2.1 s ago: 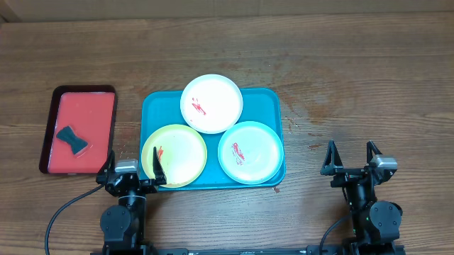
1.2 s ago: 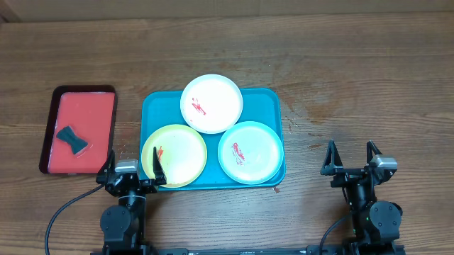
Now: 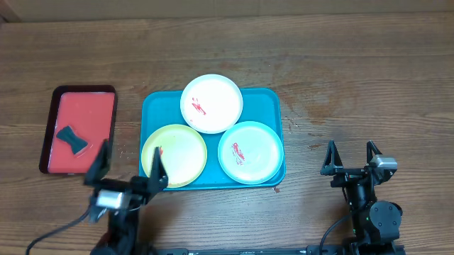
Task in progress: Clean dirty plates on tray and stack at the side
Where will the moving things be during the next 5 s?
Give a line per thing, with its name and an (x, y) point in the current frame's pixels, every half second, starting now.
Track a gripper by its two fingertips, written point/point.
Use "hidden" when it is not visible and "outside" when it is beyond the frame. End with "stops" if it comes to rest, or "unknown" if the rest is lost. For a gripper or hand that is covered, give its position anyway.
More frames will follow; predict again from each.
robot's left gripper: (111, 141)/(158, 148) (97, 118)/(146, 119) (44, 111)/(78, 84) (42, 145)/(66, 118) (57, 146)/(76, 126) (68, 137)/(72, 133) (78, 155)/(88, 145) (68, 154)/(92, 131) (75, 138)/(78, 135) (82, 154)/(88, 149) (65, 148)/(88, 125)

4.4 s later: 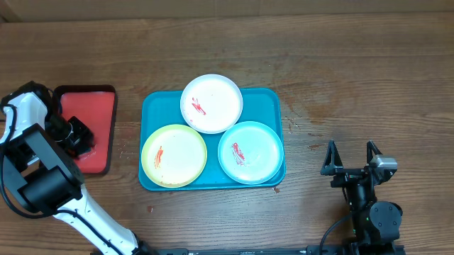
green and orange sponge: (76, 143) (75, 141) (75, 138) (75, 141) (74, 138) (76, 139) (56, 123) (72, 133) (65, 119) (49, 110) (73, 135)
robot's left gripper: (77, 158)/(91, 144) (67, 150)/(89, 128) (75, 134)/(75, 134) (75, 158)/(93, 141) (66, 151)/(90, 128) (77, 138)/(77, 137) (56, 120)/(56, 120) (78, 136)/(78, 136) (53, 104)/(53, 104) (45, 101)/(45, 101) (71, 132)/(71, 132)

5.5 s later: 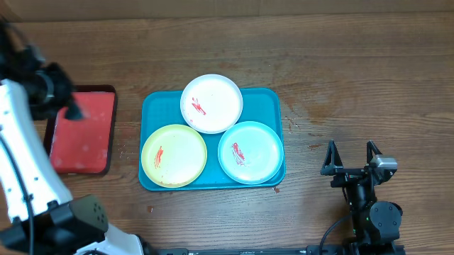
green and orange sponge: (70, 108) (159, 140) (178, 153) stops
robot's left gripper: (76, 100)/(76, 100) (169, 136)/(169, 136) (172, 155)/(186, 152) (143, 110)/(169, 102) (122, 106)/(158, 93) (122, 106)/(158, 93) (122, 106)/(158, 93) (122, 105)/(158, 93) (122, 105)/(158, 93) (122, 105)/(158, 93) (130, 114)/(153, 108)
robot's right gripper: (331, 141)/(371, 141) (331, 141)/(371, 141) (331, 141)/(371, 141) (331, 141)/(371, 141) (349, 147)/(400, 133) (319, 99)/(370, 82) (250, 93)/(275, 91) (221, 127)/(233, 124) (210, 147)/(223, 143) (209, 148)/(222, 145) (211, 155)/(214, 154)

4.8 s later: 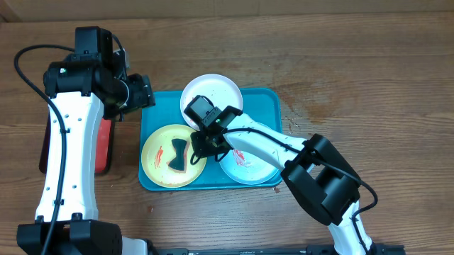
green and orange sponge: (179, 155) (179, 155) (179, 155) (178, 156) (166, 159) (158, 156) (169, 146) (174, 149) (157, 155) (150, 151) (144, 146)
robot's left gripper: (127, 106)/(153, 97) (146, 138)/(170, 133) (158, 145)/(174, 142) (170, 155)/(184, 152) (166, 157)/(167, 157) (143, 153)/(143, 153) (175, 146)/(175, 146) (170, 143)/(170, 143) (142, 155)/(142, 155) (180, 157)/(180, 157) (166, 164)/(166, 164)

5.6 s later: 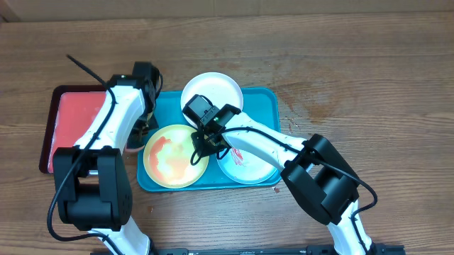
green and orange sponge: (138, 140) (96, 139) (72, 143) (70, 145) (70, 145) (70, 145) (70, 145) (70, 143) stops
yellow plate: (176, 157) (178, 121) (175, 86) (171, 81) (171, 75) (172, 64) (174, 94) (259, 79) (316, 78) (326, 92) (326, 92)
robot's left gripper: (128, 135)/(129, 135) (100, 122)/(100, 122) (66, 143)/(66, 143) (66, 142)/(66, 142) (66, 142)/(66, 142) (66, 142)/(66, 142) (66, 142)/(66, 142) (67, 141)/(67, 141) stops
robot's right gripper: (216, 151)/(216, 151) (210, 108)/(210, 108) (201, 71)/(201, 71) (181, 71)/(181, 71) (197, 60)/(197, 60) (194, 59)/(194, 59) (192, 77)/(192, 77) (298, 55)/(298, 55) (363, 93)/(364, 93) (319, 82)/(333, 85) (242, 78)/(257, 72)

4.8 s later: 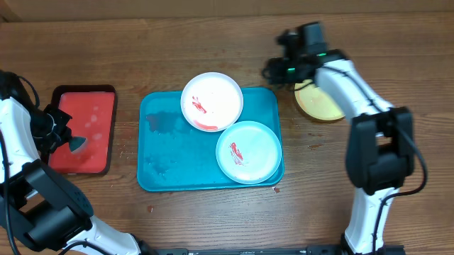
green and orange sponge: (72, 142) (72, 141) (72, 141) (95, 134) (132, 124) (169, 113) (171, 119) (173, 122) (174, 114) (173, 116) (167, 120)
white plate: (212, 101) (210, 103) (208, 105) (201, 110) (191, 117) (180, 124) (181, 123) (182, 122) stops
robot's left gripper: (68, 139)/(68, 138) (69, 138)/(69, 138) (69, 138)/(69, 138) (80, 127)/(80, 127) (123, 110)/(124, 110) (167, 111)/(167, 110) (180, 114)/(180, 114) (157, 129)/(157, 129) (177, 109)/(177, 109) (178, 117)/(178, 117) (160, 116)/(160, 116)
robot's right gripper: (267, 78)/(281, 76) (238, 84)/(250, 78) (244, 93)/(246, 92) (224, 116)/(224, 116) (217, 121)/(217, 121) (221, 124)/(221, 124) stops

